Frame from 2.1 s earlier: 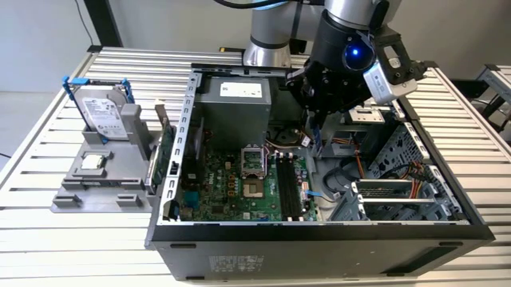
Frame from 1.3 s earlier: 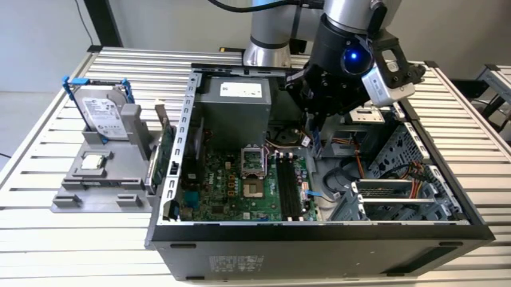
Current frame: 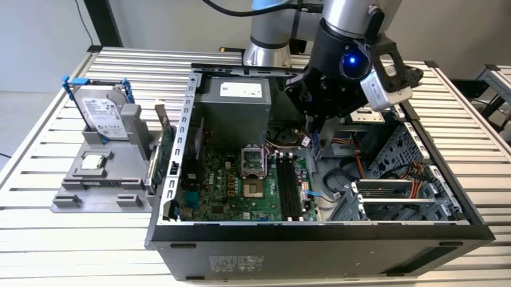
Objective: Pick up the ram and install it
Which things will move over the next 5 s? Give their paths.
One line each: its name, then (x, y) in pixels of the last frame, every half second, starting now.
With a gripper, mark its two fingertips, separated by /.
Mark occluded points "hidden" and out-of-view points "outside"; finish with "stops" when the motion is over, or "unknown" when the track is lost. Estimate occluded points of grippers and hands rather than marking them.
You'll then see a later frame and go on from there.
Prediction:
RAM stick: (315, 143) (315, 144) (315, 145) (315, 146) (315, 147) (314, 150) (313, 154) (312, 158) (311, 161) (311, 163) (309, 167)
gripper: (314, 130)/(314, 130) (313, 130)/(313, 130) (313, 131)/(313, 131) (313, 131)/(313, 131) (313, 133)/(313, 133) (312, 136)/(312, 136) (310, 143)/(310, 143) (309, 146)/(309, 146) (308, 149)/(308, 149) (307, 150)/(307, 150) (306, 154)/(306, 154)

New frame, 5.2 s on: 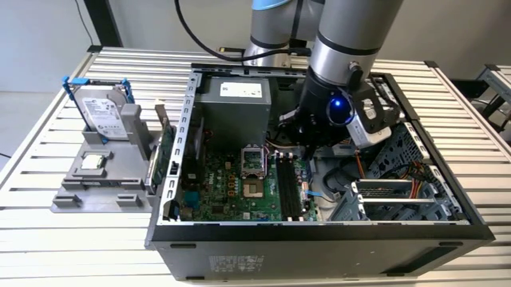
RAM stick: (308, 168) (307, 172) (305, 175) (305, 177) (304, 180) (303, 182) (302, 185) (302, 186) (301, 188) stops
gripper: (306, 157)/(306, 157) (305, 161)/(305, 161) (305, 163)/(305, 163) (305, 164)/(305, 164) (304, 168)/(304, 168) (303, 172)/(303, 172) (302, 176)/(302, 176) (302, 178)/(302, 178) (301, 180)/(301, 180) stops

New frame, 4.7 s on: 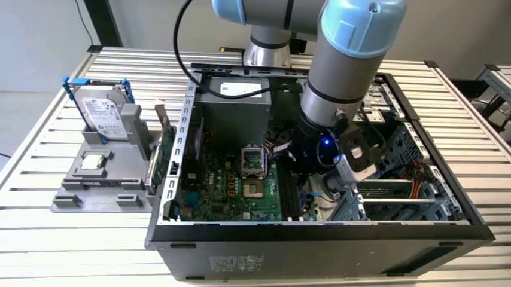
gripper: (299, 182)/(299, 182) (299, 182)/(299, 182) (298, 183)/(298, 183) (298, 184)/(298, 184) (298, 184)/(298, 184) (298, 184)/(298, 184) (298, 184)/(298, 184) (297, 186)/(297, 186) (297, 186)/(297, 186) (320, 183)/(277, 182) (322, 180)/(278, 179)

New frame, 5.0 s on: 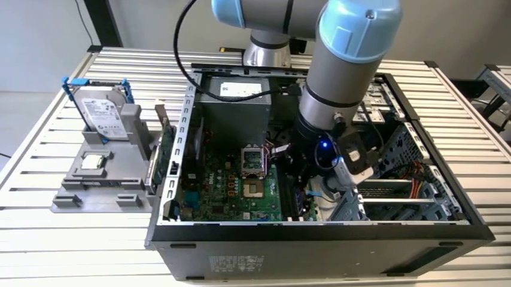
gripper: (322, 180)/(278, 179) (325, 173)/(280, 172) (329, 166)/(282, 164) (304, 169)/(304, 169) stops

